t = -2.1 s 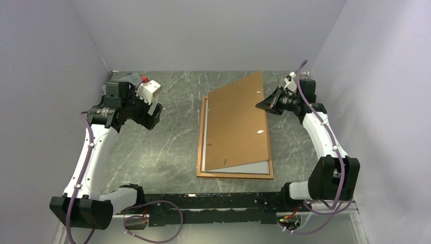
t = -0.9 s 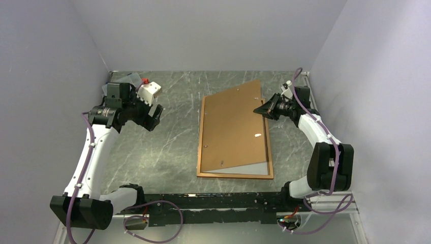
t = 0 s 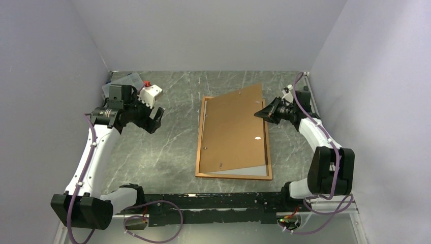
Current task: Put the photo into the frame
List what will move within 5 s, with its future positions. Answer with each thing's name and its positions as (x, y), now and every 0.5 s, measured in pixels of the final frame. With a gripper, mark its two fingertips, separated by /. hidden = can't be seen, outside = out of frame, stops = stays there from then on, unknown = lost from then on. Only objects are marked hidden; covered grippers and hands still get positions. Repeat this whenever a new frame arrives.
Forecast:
robot's left gripper: (145, 113)/(160, 125) (145, 114)/(160, 125) (145, 115)/(161, 126) (146, 116)/(161, 127) (150, 118)/(164, 128) (171, 132)/(182, 134) (186, 141)/(193, 141) (192, 143)/(197, 143) stops
robot's right gripper: (255, 114)/(255, 115) (252, 114)/(253, 115) (246, 119)/(257, 124) (246, 119)/(263, 122) (242, 113)/(260, 116) (212, 130)/(225, 132) (201, 145)/(211, 144) (199, 147)/(208, 145) (196, 148)/(204, 146) (195, 151)/(202, 150) (193, 151)/(199, 150)

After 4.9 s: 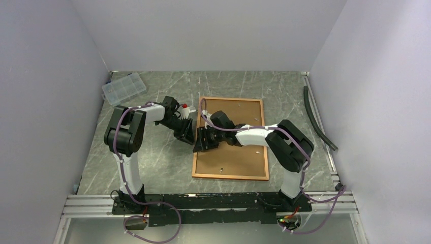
robot's left gripper: (193, 144)/(196, 144) (193, 144)/(195, 144) (194, 144)/(195, 144) (194, 144)/(195, 144) (194, 144)/(195, 144) (187, 133)/(191, 132) (193, 123)/(197, 122) (196, 124)/(197, 124) stops
robot's right gripper: (193, 151)/(200, 150) (192, 150)/(198, 149) (193, 152)/(198, 152) (193, 150)/(198, 151) (192, 149)/(197, 150) (199, 131)/(204, 132) (204, 113)/(211, 115) (199, 112)/(205, 115) (197, 113)/(203, 114) stops

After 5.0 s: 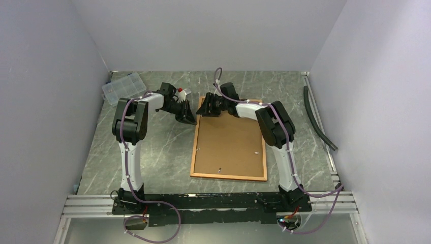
brown backing board: (230, 137) (230, 137) (230, 137) (224, 135) (218, 136) stops
wooden picture frame: (230, 137) (230, 137) (230, 137) (224, 135) (218, 136) stops
robot's left gripper: (196, 124)/(197, 124) (187, 128)/(190, 127) (184, 142)/(187, 144) (189, 148)/(191, 151) (189, 158)/(193, 162) (164, 107)/(172, 109) (172, 114)/(176, 115) (170, 128)/(173, 129) (167, 144)/(171, 146) (166, 130)/(173, 130) (171, 132)/(174, 131)
robot's right gripper: (197, 114)/(202, 115) (231, 87)/(245, 94) (255, 105)/(267, 116) (226, 91)/(238, 100) (216, 89)/(231, 95) (242, 126)/(257, 136) (246, 149)/(260, 160) (250, 132)/(264, 142) (246, 113)/(261, 123) (212, 111)/(227, 118) (179, 124)/(191, 131)

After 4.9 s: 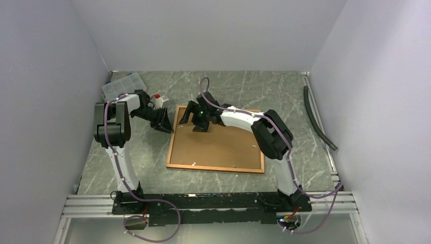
robot's right gripper: (180, 123)/(193, 130) (174, 122)/(184, 129) (174, 121)/(182, 127) (173, 120)/(182, 125) (176, 120)/(184, 125) (176, 120)/(184, 126) (175, 121)/(182, 126) (173, 120)/(181, 125) (171, 119)/(178, 125) (170, 119)/(177, 124) (174, 117)/(181, 121)

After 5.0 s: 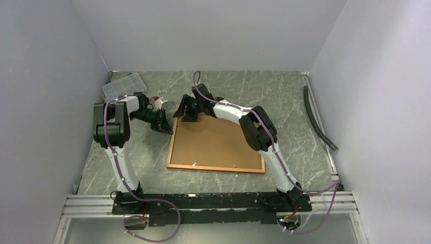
brown backing board: (218, 138) (218, 138) (218, 138) (218, 138) (218, 138) (215, 134) (209, 133) (207, 132) (208, 132) (214, 135) (216, 136)
wooden picture frame: (218, 138) (218, 138) (218, 138) (218, 138) (218, 138) (215, 134) (209, 133) (207, 132) (208, 132) (214, 135) (216, 136)
robot's left gripper: (173, 133)/(173, 133) (173, 133)/(173, 133) (172, 133)/(173, 133) (165, 135)/(166, 135) (168, 149)/(169, 150) (170, 156)/(171, 157) (185, 169)/(186, 171) (159, 118)/(163, 120) (160, 131)/(162, 131) (171, 155)/(173, 156) (166, 138)/(170, 139)
robot's right gripper: (174, 117)/(181, 121) (171, 121)/(178, 124) (169, 118)/(178, 122) (225, 88)/(238, 98) (255, 118)/(268, 130) (243, 108)/(256, 119) (219, 91)/(233, 99) (236, 115)/(251, 124) (233, 139)/(247, 149) (240, 122)/(252, 133) (237, 111)/(250, 120)

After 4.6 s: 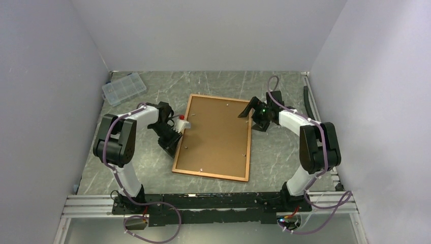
robot's left gripper: (173, 155)/(174, 156) (169, 138)/(172, 139) (174, 143)/(177, 143) (178, 145)/(179, 145) stops
robot's right gripper: (239, 117)/(251, 127) (223, 115)/(236, 121) (185, 144)/(197, 146) (175, 146)/(186, 148) (180, 141)/(190, 143) (178, 144)/(188, 146) (177, 146)/(186, 148) (175, 147)/(184, 149) stops

